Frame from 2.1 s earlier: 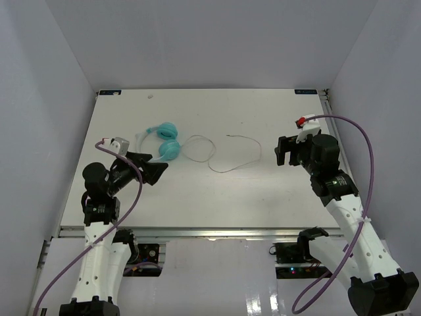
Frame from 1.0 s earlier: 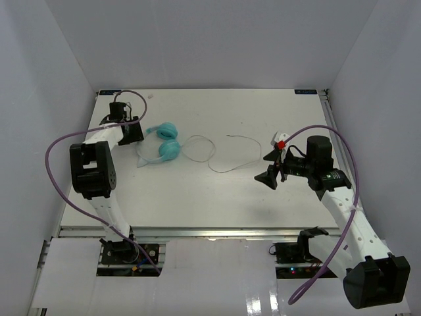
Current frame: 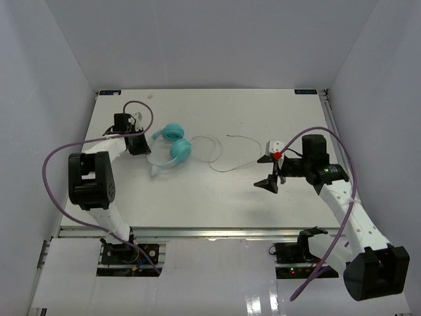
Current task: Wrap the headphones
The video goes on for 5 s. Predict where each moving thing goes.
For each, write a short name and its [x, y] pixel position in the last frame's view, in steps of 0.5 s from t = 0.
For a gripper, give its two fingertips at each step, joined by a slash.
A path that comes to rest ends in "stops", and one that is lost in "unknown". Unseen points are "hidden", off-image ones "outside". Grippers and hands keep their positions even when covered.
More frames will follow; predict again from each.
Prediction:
teal cat-ear headphones: [171, 147] [176, 142] [174, 145] [169, 120] [157, 84] stops
thin white headphone cable: [224, 153] [228, 155] [217, 162] [213, 153] [206, 132] [209, 133] [208, 132] [206, 131] [209, 131] [211, 133] [208, 132]
robot's left gripper: [149, 151]/[150, 150] [154, 142]/[156, 142] [157, 149]/[158, 149] [155, 126]/[156, 125] [151, 93]/[152, 92] [149, 90]/[149, 89] [148, 91]/[149, 91] [148, 91]/[149, 90] [147, 91]/[148, 90] [144, 91]/[145, 91] [142, 93]/[143, 92]
robot's right gripper: [253, 184]/[256, 162] [223, 147]/[227, 124] [204, 169]/[202, 147] [197, 173]/[194, 159] [184, 167]/[180, 157] [186, 166]/[182, 152] [187, 165]/[185, 143] [171, 162]/[169, 146] [180, 174]/[176, 158] [192, 172]/[186, 153] [193, 166]/[191, 146]

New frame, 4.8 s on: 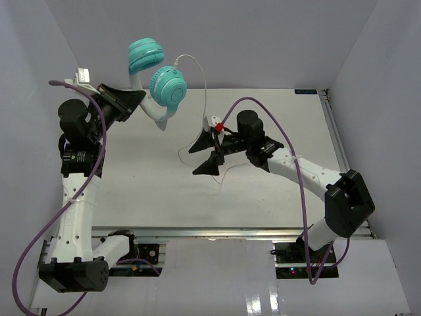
teal cat-ear headphones: [157, 81] [155, 83] [154, 83] [152, 82] [144, 80] [136, 78] [180, 85] [188, 125] [208, 149] [224, 164] [239, 179]
thin white headphone cable: [209, 133] [206, 132] [206, 131] [207, 133] [207, 134] [206, 134] [230, 142] [236, 145] [238, 146] [242, 150] [244, 158]
robot's left gripper: [143, 92]/[143, 91] [142, 94]/[143, 93] [143, 95]/[144, 94] [143, 94]/[144, 93] [135, 93]/[135, 92] [123, 91]/[123, 90] [146, 81]/[148, 80] [161, 125]/[163, 126] [186, 138]/[187, 138] [206, 149]/[207, 150] [225, 161]/[226, 162]
robot's right gripper: [192, 172]/[189, 152] [187, 163]/[184, 144] [185, 156]/[182, 137] [166, 180]/[157, 162] [185, 187]/[184, 183] [191, 182]/[191, 182] [224, 148]/[224, 148] [256, 141]/[256, 140] [237, 120]/[237, 120] [245, 109]/[245, 109] [238, 114]/[238, 114]

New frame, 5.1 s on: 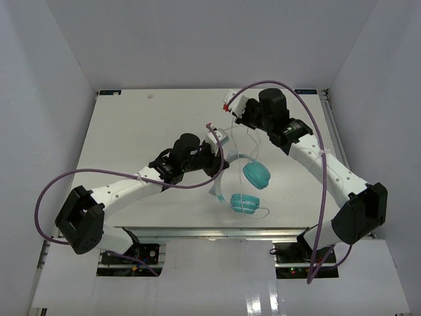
teal cat-ear headphones: [241, 182] [246, 184] [247, 183] [247, 169] [251, 118] [248, 109] [233, 89] [221, 77] [199, 62] [168, 63] [152, 83]
thin white headphone cable: [245, 160] [253, 150] [257, 147] [255, 142] [245, 128] [236, 122] [226, 114] [218, 114] [205, 113] [178, 110] [173, 124]
robot's left gripper: [228, 163]/[229, 164] [234, 163]/[234, 164] [234, 162]/[235, 163] [231, 150]/[232, 152] [220, 103]/[222, 104] [215, 95]/[217, 95] [194, 79]/[196, 79] [177, 68]/[179, 69] [156, 56]/[158, 56] [132, 63]/[134, 63] [120, 84]/[122, 84]
robot's right gripper: [240, 112]/[241, 111] [262, 105]/[262, 105] [267, 110]/[267, 110] [260, 118]/[260, 117] [222, 134]/[222, 133] [200, 150]/[200, 151] [206, 159]/[206, 158] [210, 179]/[208, 174] [206, 193]/[203, 188] [203, 199]/[203, 199] [199, 178]/[199, 178]

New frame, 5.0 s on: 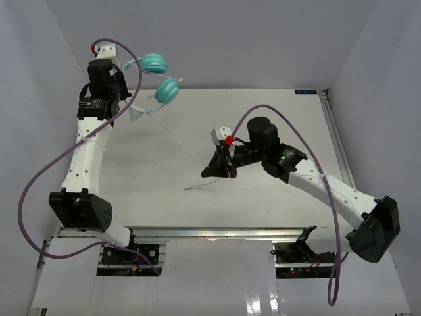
teal cat-ear headphones: [151, 84] [152, 93] [172, 127] [190, 140] [191, 152] [200, 164] [208, 166] [213, 156] [211, 129] [213, 116] [214, 94]
thin white headphone cable: [172, 125] [184, 135] [191, 130] [193, 146] [202, 145] [203, 148] [213, 155] [216, 152] [216, 132] [216, 123] [212, 113]
robot's left gripper: [120, 87]/[122, 86] [124, 97]/[126, 96] [147, 128]/[148, 127] [165, 135]/[167, 136] [168, 149]/[170, 149] [178, 153]/[179, 153] [186, 153]/[188, 154] [193, 143]/[194, 144] [183, 122]/[184, 122] [185, 109]/[186, 109] [179, 84]/[180, 84]
robot's right gripper: [201, 175]/[200, 175] [215, 159]/[215, 158] [206, 123]/[206, 122] [200, 122]/[200, 121] [206, 112]/[206, 112] [205, 106]/[205, 106] [221, 104]/[221, 104] [213, 123]/[213, 123] [207, 128]/[208, 128] [203, 140]/[203, 139] [199, 161]/[198, 160]

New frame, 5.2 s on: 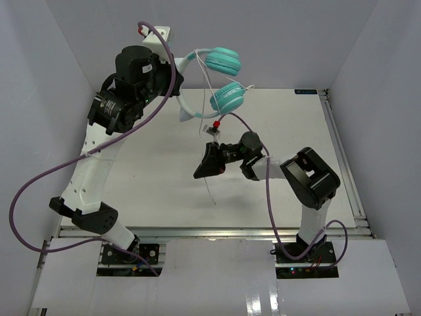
teal cat-ear headphones: [214, 83] [190, 88] [181, 109] [202, 146] [214, 172] [216, 178] [213, 174] [209, 161] [209, 149] [208, 147] [207, 145]
thin white headphone cable: [210, 109] [197, 107] [188, 119] hidden [216, 178] [218, 178] [218, 173] [214, 159] [212, 147] [212, 144] [209, 143]
robot's left gripper: [179, 77]/[181, 77] [153, 80]/[155, 80] [151, 112]/[153, 112] [179, 143]/[181, 143] [198, 162]/[199, 163] [203, 160]/[203, 161] [199, 156]/[200, 157] [192, 151]/[193, 151] [194, 140]/[195, 141] [192, 139]/[193, 139] [190, 142]/[192, 142]
robot's right gripper: [194, 175]/[194, 174] [202, 172]/[202, 172] [207, 166]/[207, 166] [209, 143]/[209, 142] [217, 145]/[217, 145] [220, 146]/[220, 145] [222, 150]/[222, 149] [216, 143]/[216, 143] [214, 136]/[215, 135] [218, 136]/[221, 131] [223, 138]/[228, 133]

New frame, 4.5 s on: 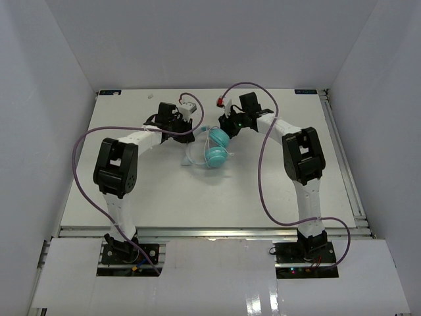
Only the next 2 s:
teal cat-ear headphones: [208, 147] [207, 145] [205, 138] stops
thin white headphone cable: [212, 144] [209, 143] [206, 136] stops
robot's left gripper: [193, 139]/[194, 139] [191, 142]/[192, 142] [185, 137]/[187, 137] [181, 135]/[191, 135] [172, 134]/[189, 134]
robot's right gripper: [217, 136]/[220, 132] [222, 137]/[226, 132] [231, 137]/[236, 130] [237, 150]/[243, 143] [246, 155]/[257, 141]

